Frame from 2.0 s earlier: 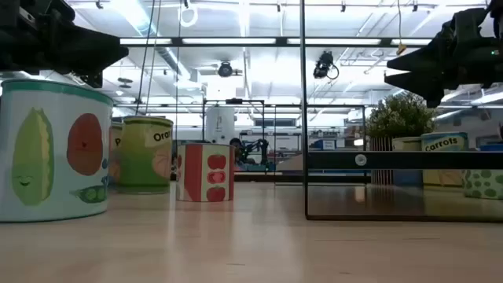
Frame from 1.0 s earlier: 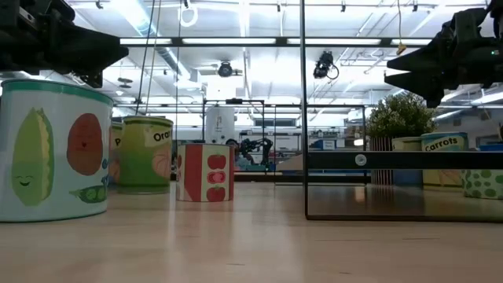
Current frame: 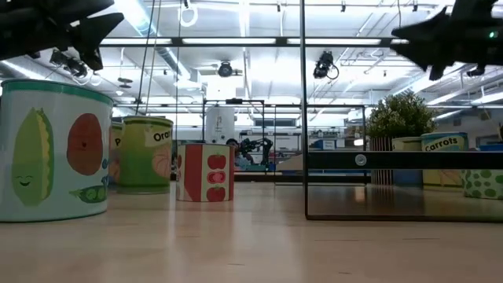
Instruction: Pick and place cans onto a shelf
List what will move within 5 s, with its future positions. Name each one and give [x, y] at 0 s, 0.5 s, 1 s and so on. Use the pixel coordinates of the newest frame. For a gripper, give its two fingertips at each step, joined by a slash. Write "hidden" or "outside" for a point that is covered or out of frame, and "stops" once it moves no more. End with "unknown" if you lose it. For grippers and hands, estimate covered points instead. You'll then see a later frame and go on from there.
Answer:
yellow and teal carrots can: [445, 161] [445, 161] [445, 161] [445, 161] [445, 161] [445, 161] [443, 161] [442, 161] [444, 161] [441, 161] [415, 132]
robot's left gripper: [124, 17]/[114, 2] [131, 21]/[121, 6] [146, 29]/[137, 14] [147, 22]/[138, 7] [145, 14]/outside [146, 19]/[138, 4] [146, 19]/[138, 4] [147, 20]/[138, 5] [147, 23]/[139, 8] stops
robot's right gripper: [391, 32]/[390, 45] [382, 23]/[382, 37] [359, 47]/[362, 56] [375, 83]/[383, 87] [408, 122]/[420, 118] [427, 127]/[443, 123] [432, 138]/[449, 135] [419, 128]/[440, 127] [433, 146]/[454, 144] [441, 155]/[456, 154] [424, 120]/[438, 125]

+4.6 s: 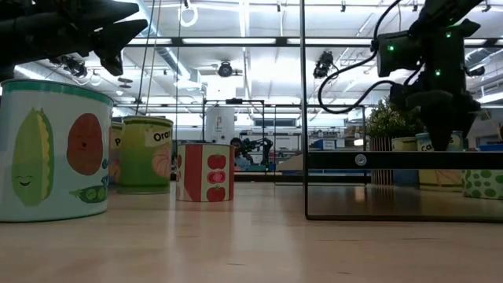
yellow and teal carrots can: [440, 161] [408, 124] [362, 102] [312, 112] [304, 127] [305, 130] [307, 134] stops
robot's left gripper: [147, 23]/[139, 8] [148, 25]/[139, 11] [148, 26]/[139, 12] [148, 28]/[140, 13] [149, 30]/[140, 15] [149, 34]/[141, 19] [149, 33]/[141, 19] [149, 35]/[141, 20] [149, 36]/[141, 21] [149, 35]/[141, 20] [148, 29]/[140, 13]
robot's right gripper: [439, 153]/[454, 152] [413, 109]/[427, 116] [359, 88]/[370, 98] [314, 109]/[325, 115] [303, 118]/[314, 125] [304, 120]/[317, 126] [301, 124]/[318, 128] [292, 110]/[308, 114] [298, 91]/[305, 95] [336, 89]/[334, 84] [344, 125]/[342, 109]

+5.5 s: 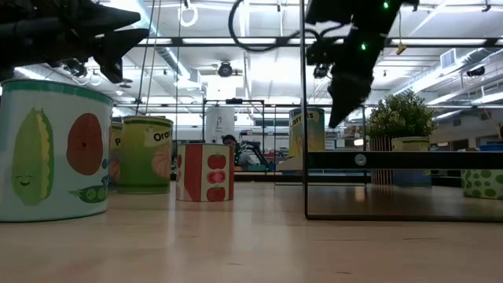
robot's left gripper: [149, 32]/[141, 18] [149, 33]/[141, 18] [149, 31]/[140, 16] [149, 32]/[141, 17] [140, 8]/outside [136, 4]/outside [134, 2]/outside outside outside stops
robot's right gripper: [331, 125]/[335, 113] [343, 116]/[334, 99] [353, 121]/[329, 100] [348, 124]/[326, 104] [342, 129]/[323, 107] [347, 133]/[329, 109] [369, 108]/[350, 89] [371, 96]/[356, 78] [333, 96]/[323, 82] [317, 85]/[313, 74] [326, 85]/[318, 70]

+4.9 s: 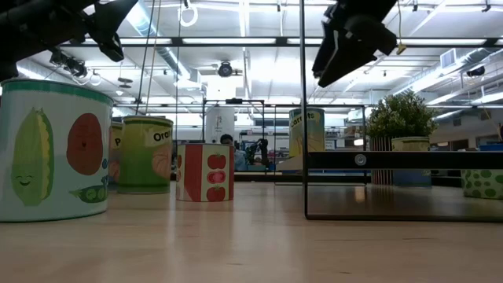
robot's left gripper: outside outside outside outside [139, 1]/outside [139, 1]/outside [139, 3]/outside [141, 9]/outside [141, 10]/outside [141, 10]/outside [138, 2]/outside
robot's right gripper: [322, 85]/[316, 71] [325, 64]/[316, 58] [324, 89]/[314, 77] [297, 64]/[290, 56] [299, 84]/[292, 71] [310, 81]/[302, 70] [313, 105]/[303, 87] [310, 114]/[300, 94] [291, 111]/[286, 93] [315, 99]/[304, 89] [291, 74]/[285, 80]

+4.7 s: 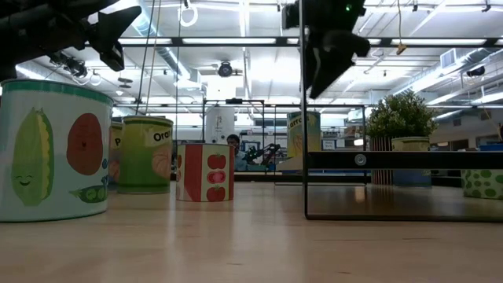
robot's left gripper: [141, 9]/outside outside outside outside outside outside outside [136, 1]/outside [143, 11]/outside [156, 78]/[149, 57] [127, 79]/[116, 59]
robot's right gripper: [312, 97]/[302, 91] [288, 46]/[284, 57] [323, 84]/[317, 81] [316, 89]/[309, 83] [294, 53]/[288, 56] [297, 44]/[289, 50] [288, 1]/[279, 14] [331, 5]/[319, 13] [368, 16]/[355, 26] [373, 7]/[357, 20] outside/[359, 14]

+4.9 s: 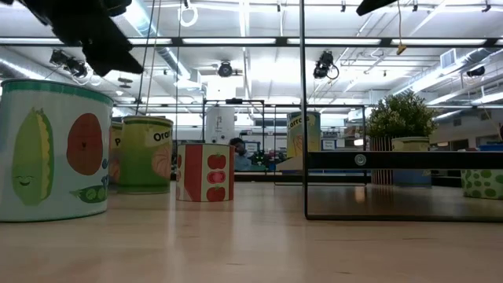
large white vegetable can: [53, 150] [53, 150] [53, 150] [53, 150] [46, 150] [35, 150] stops
robot's left gripper: [141, 71]/[131, 49] [90, 74]/[76, 52] [45, 77]/[12, 42] [56, 83]/[23, 51] [16, 97]/outside [61, 61]/outside [102, 66]/[73, 62] [155, 81]/[144, 78] [128, 98]/[125, 94] [128, 108]/[117, 105] [143, 132]/[126, 136]
robot's right gripper: [379, 1]/[359, 14] [400, 14]/[370, 23] [424, 31]/[386, 39] [441, 28]/[396, 36] [443, 22]/[398, 31] [442, 17]/[399, 28] stops

